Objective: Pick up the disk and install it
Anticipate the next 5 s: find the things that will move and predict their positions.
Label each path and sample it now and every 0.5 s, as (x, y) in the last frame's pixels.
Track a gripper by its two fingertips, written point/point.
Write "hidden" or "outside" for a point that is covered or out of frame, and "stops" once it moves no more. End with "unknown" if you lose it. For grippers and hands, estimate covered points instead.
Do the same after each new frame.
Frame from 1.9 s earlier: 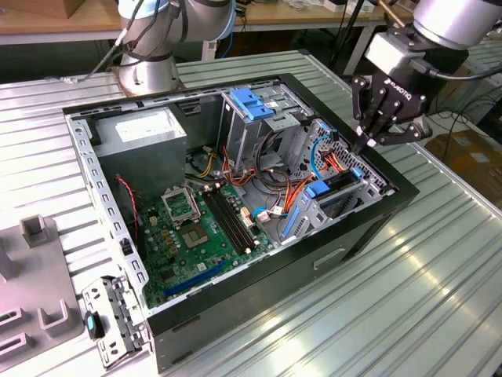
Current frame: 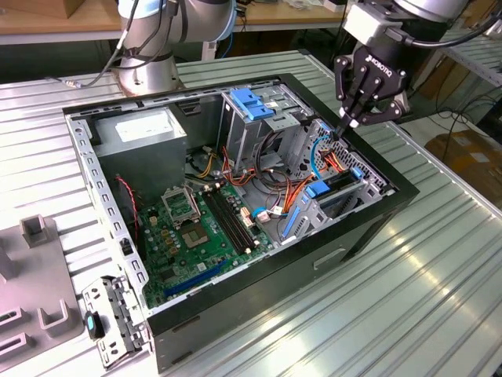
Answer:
gripper: (343, 132)/(343, 133) (343, 132)/(343, 132) (335, 125)/(336, 126) (338, 129)/(338, 129) (339, 129)/(339, 130) (337, 129)/(340, 132) (333, 129)/(340, 134) (330, 131)/(337, 136) (331, 134)/(334, 137) (332, 139)/(332, 139) (330, 141)/(333, 144)

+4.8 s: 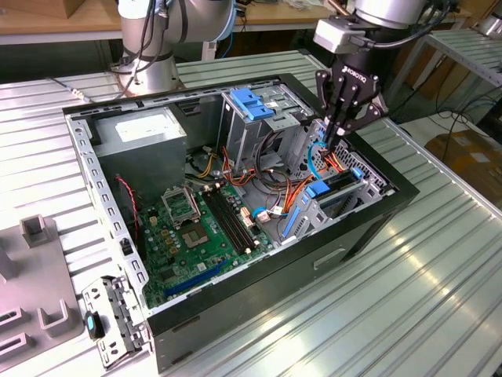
gripper: (330, 139)/(333, 142) (329, 143)/(333, 146) (328, 144)/(334, 149) (330, 147)/(333, 149) (332, 148)/(334, 150) (333, 150)/(336, 152) (333, 152)/(336, 155) (332, 155)/(335, 157) (337, 161)/(340, 164) (339, 167)/(342, 170) (339, 169)/(342, 172)

